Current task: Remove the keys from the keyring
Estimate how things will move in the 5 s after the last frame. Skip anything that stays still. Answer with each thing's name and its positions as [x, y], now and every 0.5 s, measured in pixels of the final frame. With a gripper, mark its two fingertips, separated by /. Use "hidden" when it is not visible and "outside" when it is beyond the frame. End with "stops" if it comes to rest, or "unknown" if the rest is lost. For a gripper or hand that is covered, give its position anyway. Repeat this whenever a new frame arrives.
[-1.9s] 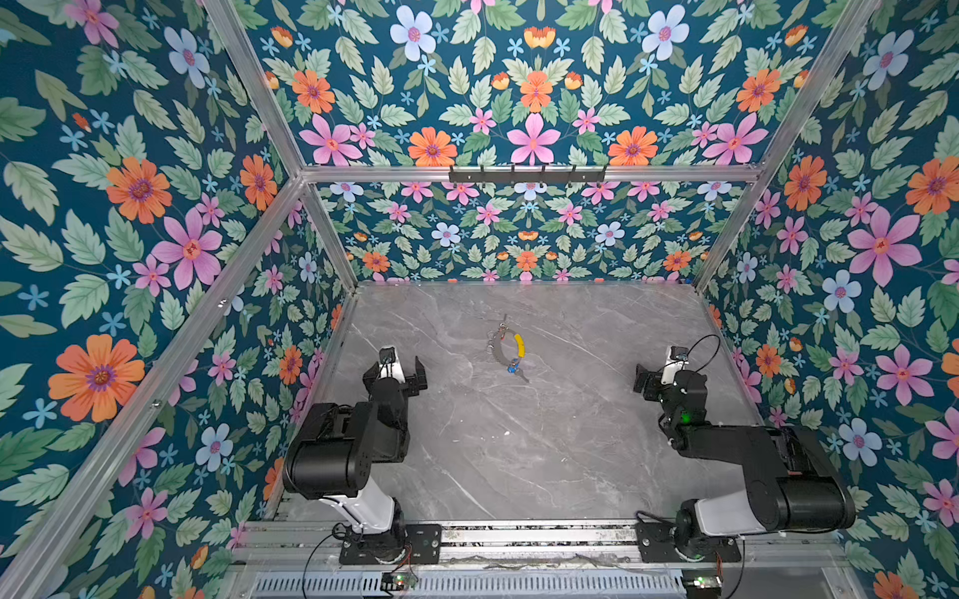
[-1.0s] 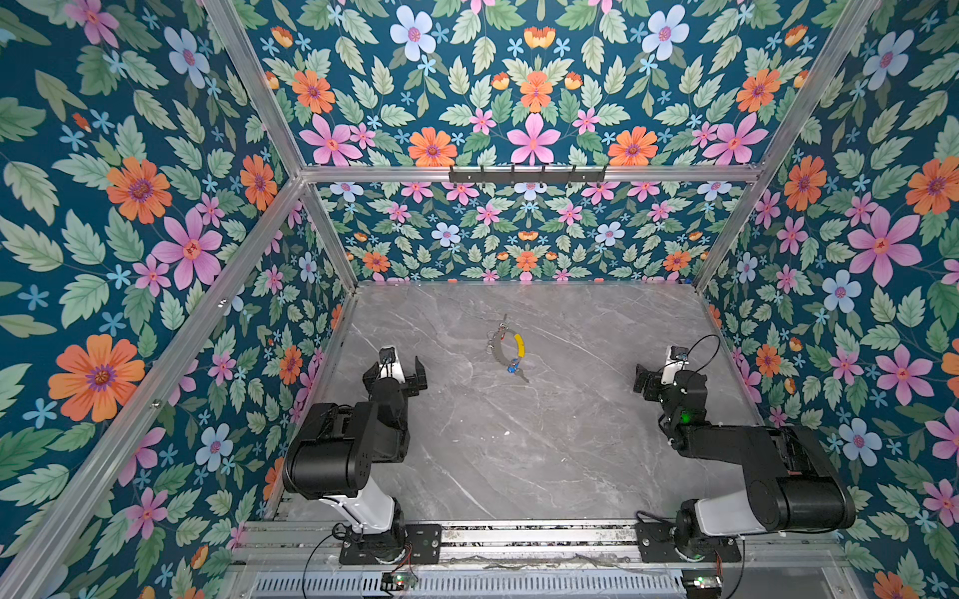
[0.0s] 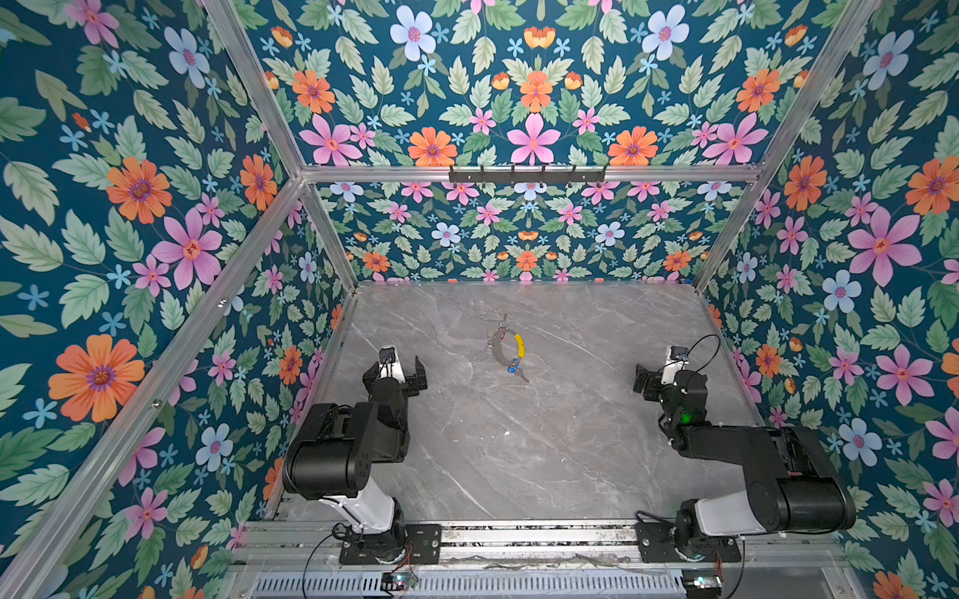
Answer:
metal keyring with colored keys: [508, 349] [508, 349] [508, 349] [508, 349] [508, 349] [508, 349] [508, 349] [510, 350] [521, 366] [541, 397] [559, 436]
robot's left gripper: [377, 363]/[414, 358] [357, 354]/[394, 340] [361, 365]/[381, 341] [413, 341]/[423, 330] [445, 367]/[456, 360] [450, 370]/[458, 365] [455, 369]/[462, 365] [456, 366]/[464, 362] [475, 346]/[484, 345] [517, 360]/[519, 364] [535, 380]/[535, 385]
robot's right gripper: [639, 366]/[674, 370] [634, 343]/[672, 350] [615, 337]/[635, 352] [514, 357]/[529, 357] [509, 359]/[520, 358] [510, 361]/[517, 360] [513, 361]/[516, 360] [518, 358]/[518, 358] [526, 357]/[526, 357] [548, 377]/[549, 376] [562, 395]/[562, 395]

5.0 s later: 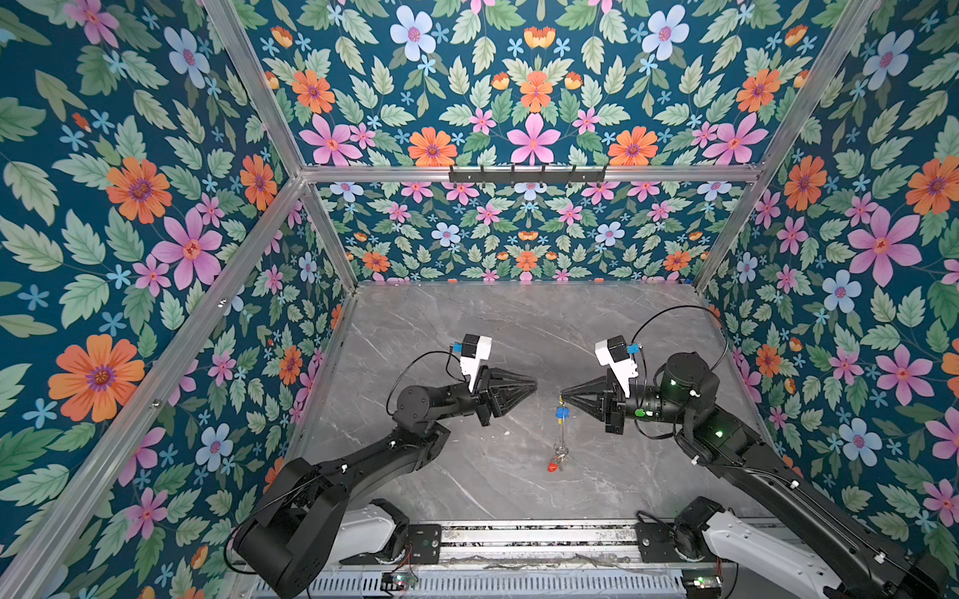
metal keyring with colored keys: [559, 436] [559, 412] [541, 412] [535, 412] [529, 412] [528, 403] [523, 390] [513, 396] [520, 394] [522, 394] [526, 401]
robot's left gripper: [535, 380]/[535, 385] [546, 390]/[545, 396] [547, 391]/[546, 395] [548, 393]/[548, 393] [541, 388]/[541, 388] [532, 379]/[532, 379] [517, 369]/[517, 369] [515, 369]/[515, 369] [516, 377]/[516, 377] [519, 382]/[519, 382] [519, 385]/[519, 385]
robot's right gripper: [562, 395]/[562, 395] [557, 387]/[557, 386] [552, 387]/[552, 387] [548, 386]/[548, 386] [553, 388]/[555, 372] [561, 376]/[566, 361] [561, 368]/[570, 358] [555, 368]/[566, 361] [546, 375]/[554, 366] [542, 379]/[548, 368] [541, 375]/[547, 361]

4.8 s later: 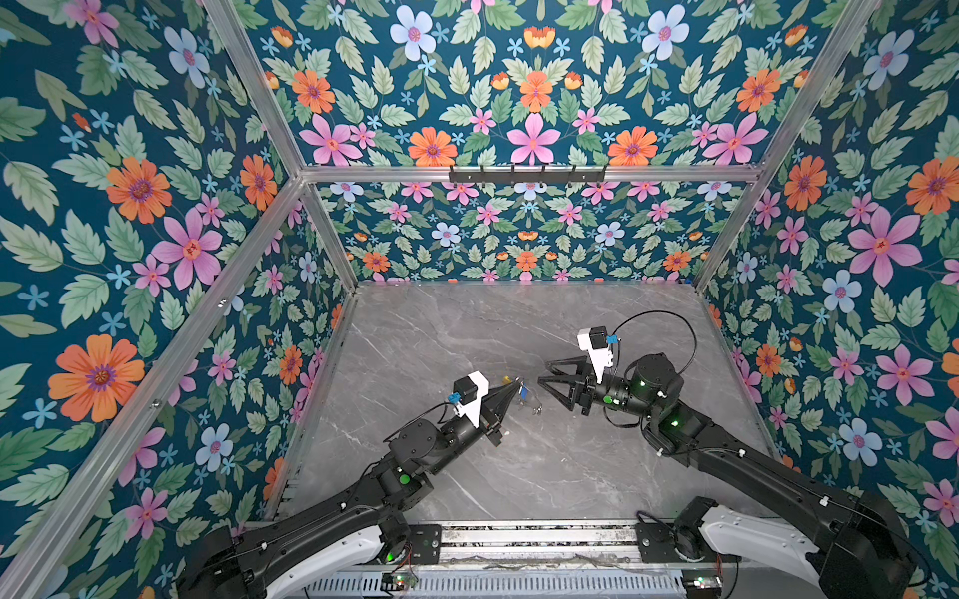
metal keyring with colored keys: [524, 395] [527, 408] [530, 421] [537, 417] [534, 424] [541, 417] [554, 417] [557, 423] [552, 420] [548, 419] [544, 416]
robot's left gripper: [519, 384]/[519, 384] [526, 390]/[526, 390] [533, 397]/[533, 397] [536, 398]/[536, 398] [536, 398]/[536, 398] [528, 386]/[534, 398] [539, 379]/[544, 394] [552, 387]/[554, 398] [555, 396]/[556, 399] [550, 397]/[550, 397] [544, 381]/[544, 381]
robot's right gripper: [539, 379]/[546, 366] [538, 382]/[542, 366] [541, 393]/[540, 381] [543, 392]/[542, 386] [541, 393]/[541, 392] [548, 394]/[548, 394] [561, 397]/[562, 397] [565, 399]/[565, 399] [561, 398]/[562, 398] [560, 399]/[562, 388] [559, 375]/[561, 361]

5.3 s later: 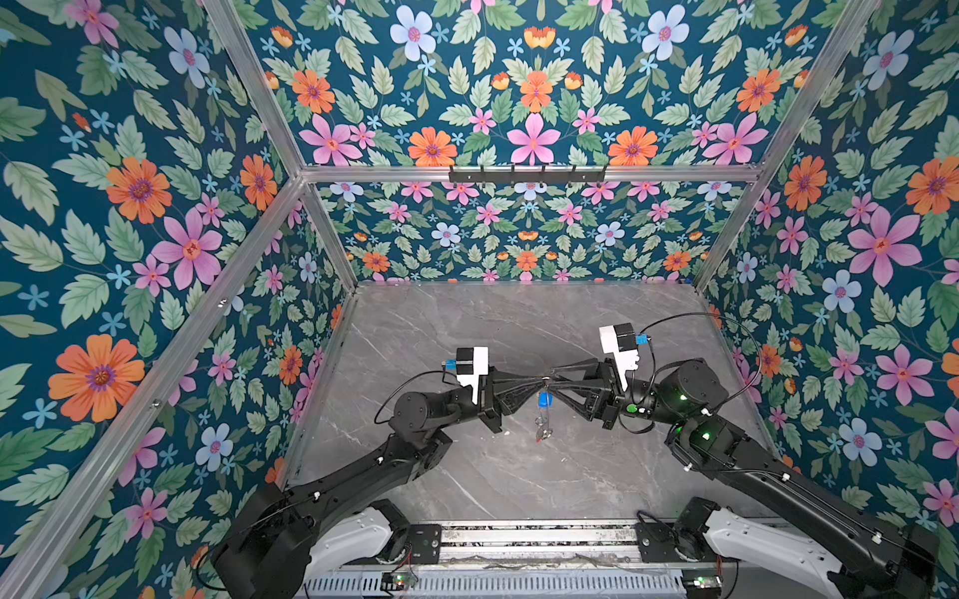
metal keyring with colored keys: [542, 412] [539, 400] [541, 407] [554, 416] [544, 418] [548, 424] [547, 420] [541, 413] [532, 404] [528, 399] [525, 398]
robot's left gripper: [543, 380]/[543, 380] [540, 378]/[540, 378] [540, 378]/[540, 378] [528, 367]/[528, 382] [542, 381]/[541, 390] [549, 395]/[549, 399] [549, 397]/[549, 397] [538, 385]/[538, 385] [528, 372]/[528, 372] stops
robot's right gripper: [549, 385]/[549, 372] [546, 384]/[546, 377] [547, 380]/[547, 380] [559, 386]/[559, 385] [558, 398]/[558, 397] [555, 399]/[555, 399] [553, 397]/[553, 397] [557, 395]/[561, 379] [549, 374]/[551, 360] [536, 373]/[537, 362] [529, 372]/[530, 366]

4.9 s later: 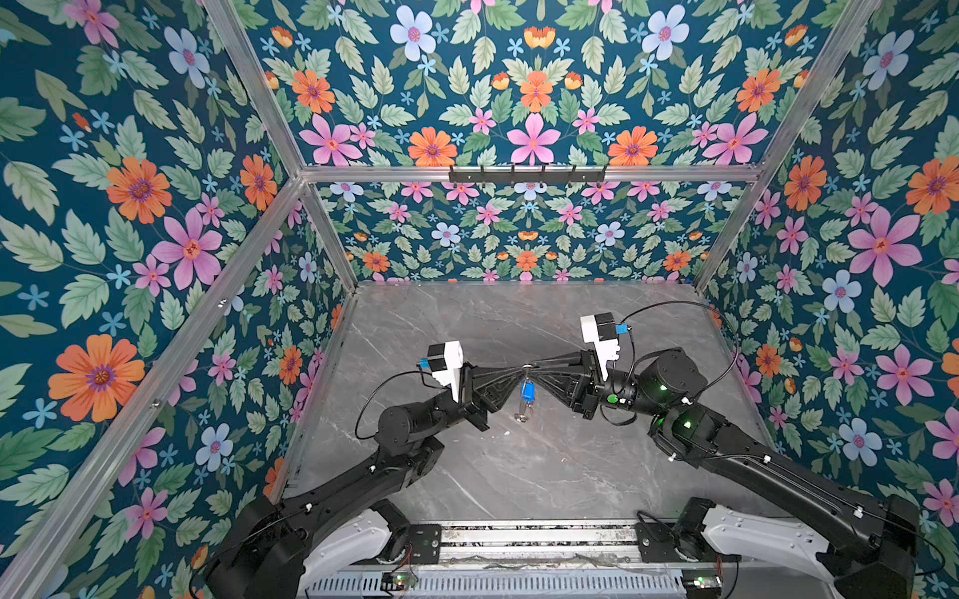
metal keyring with colored keys: [526, 397] [523, 401] [535, 410] [544, 421] [542, 431] [541, 434] [541, 434] [535, 420] [524, 406] stops
robot's left gripper: [522, 370]/[522, 370] [522, 370]/[522, 370] [517, 370]/[519, 384] [535, 384]/[537, 395] [539, 402]/[539, 410] [540, 405]/[541, 411] [542, 409]/[542, 409] [535, 402]/[535, 402] [521, 381]/[521, 381] stops
robot's right gripper: [530, 372]/[531, 365] [528, 371]/[528, 369] [540, 377]/[540, 376] [549, 405]/[549, 404] [548, 413]/[548, 412] [547, 411]/[547, 411] [545, 410]/[545, 410] [545, 405]/[550, 386] [542, 400]/[547, 380] [535, 400]/[538, 381] [526, 402]/[526, 394]

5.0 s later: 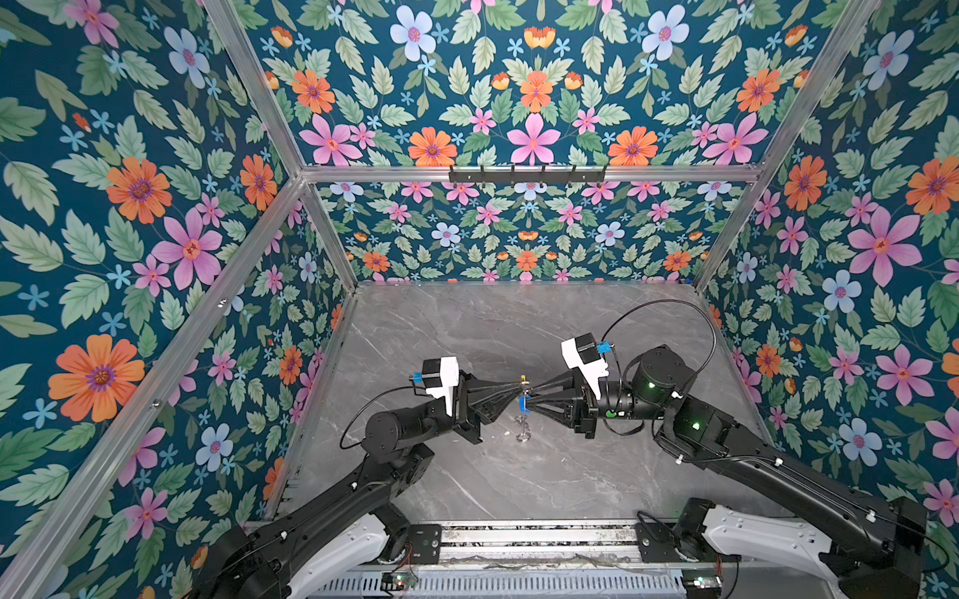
metal keyring with colored keys: [521, 410] [514, 410] [523, 413] [530, 424] stops
robot's left gripper: [520, 386]/[520, 386] [518, 385]/[518, 385] [519, 388]/[519, 388] [522, 398]/[522, 398] [522, 404]/[522, 404] [519, 395]/[519, 395] [517, 391]/[517, 392] [520, 400]/[520, 400] stops

